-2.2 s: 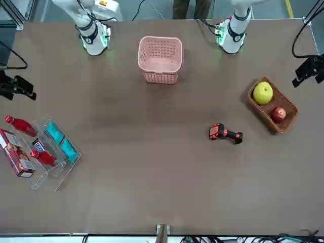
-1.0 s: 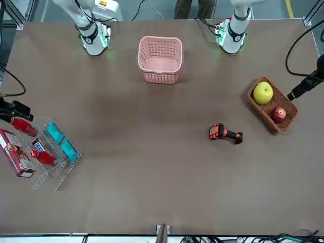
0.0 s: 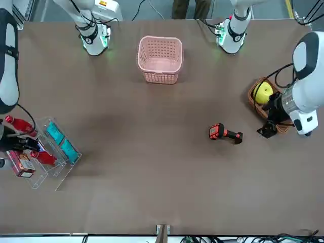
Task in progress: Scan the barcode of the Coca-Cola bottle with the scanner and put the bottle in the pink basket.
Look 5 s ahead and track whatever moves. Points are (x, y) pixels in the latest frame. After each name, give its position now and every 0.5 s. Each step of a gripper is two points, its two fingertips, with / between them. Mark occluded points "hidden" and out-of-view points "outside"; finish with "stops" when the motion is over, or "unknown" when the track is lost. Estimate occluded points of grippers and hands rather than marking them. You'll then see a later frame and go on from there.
red Coca-Cola bottle: (44, 157) (44, 157) (44, 157) (44, 157) (44, 157) (44, 158) (44, 158) (51, 152) (59, 144) (66, 137) (95, 135)
orange and black barcode scanner: (224, 133) (224, 133) (224, 133) (224, 133) (224, 133) (224, 133) (224, 133) (224, 133) (224, 132) (224, 132) (214, 131)
left gripper: (38, 148)/(29, 149) (40, 149)/(33, 152) (41, 150)/(37, 155) (42, 150)/(37, 155) (40, 151)/(37, 156) (40, 151)/(37, 156) (40, 151)/(37, 156) (46, 145)/(43, 150) (53, 137)/(50, 142) (61, 129)/(57, 134) (89, 127)/(85, 133)
right gripper: (260, 132)/(267, 130) (256, 142)/(258, 129) (251, 151)/(248, 129) (245, 154)/(241, 132) (237, 147)/(235, 129) (234, 143)/(233, 129) (231, 140)/(232, 129) (230, 138)/(232, 130) (230, 138)/(232, 130) (229, 137)/(231, 130) (219, 136)/(221, 129)

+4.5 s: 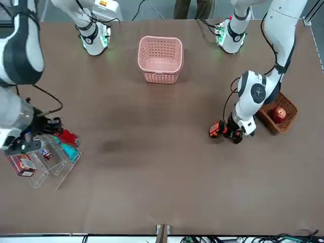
red Coca-Cola bottle: (66, 137) (95, 135) (123, 133) (151, 132) (153, 132) (155, 132) (155, 134) (154, 136) (154, 135) (153, 128) (148, 120)
orange and black barcode scanner: (224, 132) (214, 131) (203, 130) (193, 130) (190, 131) (188, 133) (186, 133) (186, 132) stops
left gripper: (61, 129)/(57, 134) (89, 127)/(85, 133) (116, 126)/(112, 131) (144, 125)/(140, 130) (145, 126)/(142, 130) (146, 127)/(144, 131) (146, 129)/(144, 133) (144, 130)/(142, 134) (145, 129)/(144, 133) (144, 123)/(142, 128) (140, 115)/(138, 120)
right gripper: (229, 137)/(231, 130) (219, 136)/(221, 129) (209, 135)/(210, 128) (199, 135)/(199, 128) (197, 136)/(197, 129) (194, 138)/(194, 131) (193, 138)/(193, 131) (193, 137)/(192, 130) stops

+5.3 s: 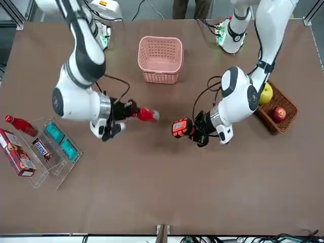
red Coca-Cola bottle: (145, 114) (147, 70) (155, 48) (165, 49) (167, 58) (167, 64) (167, 67) stops
orange and black barcode scanner: (187, 129) (205, 132) (214, 134) (219, 134) stops
left gripper: (137, 110)/(135, 115) (145, 62)/(140, 67) (156, 39)/(151, 42) (168, 39)/(162, 41) (171, 49)/(164, 50) (170, 56)/(164, 57) (170, 59)/(164, 60) (172, 58)/(160, 59) (152, 59)/(142, 63) (100, 94)/(82, 94) (44, 95)/(22, 93)
right gripper: (193, 135)/(194, 128) (210, 136)/(211, 129) (219, 138)/(220, 131) (223, 138)/(224, 131) (224, 138)/(225, 131) (224, 138)/(225, 131) (223, 139)/(225, 129) (222, 143)/(225, 128) (225, 150)/(227, 132) (252, 155)/(259, 138) (279, 147)/(289, 139)

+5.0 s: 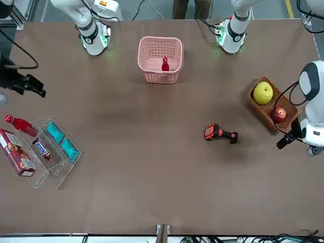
left gripper: (44, 95)/(22, 93) (35, 95)/(13, 92) (33, 95)/(11, 93) stops
right gripper: (279, 147)/(289, 139) (279, 147)/(289, 139) (278, 147)/(288, 139) (306, 120)/(313, 115) (304, 119)/(312, 115) (301, 120)/(311, 116) (295, 120)/(311, 116) (291, 119)/(311, 116) (293, 112)/(316, 109) (295, 98)/(318, 96) (293, 96)/(316, 94)

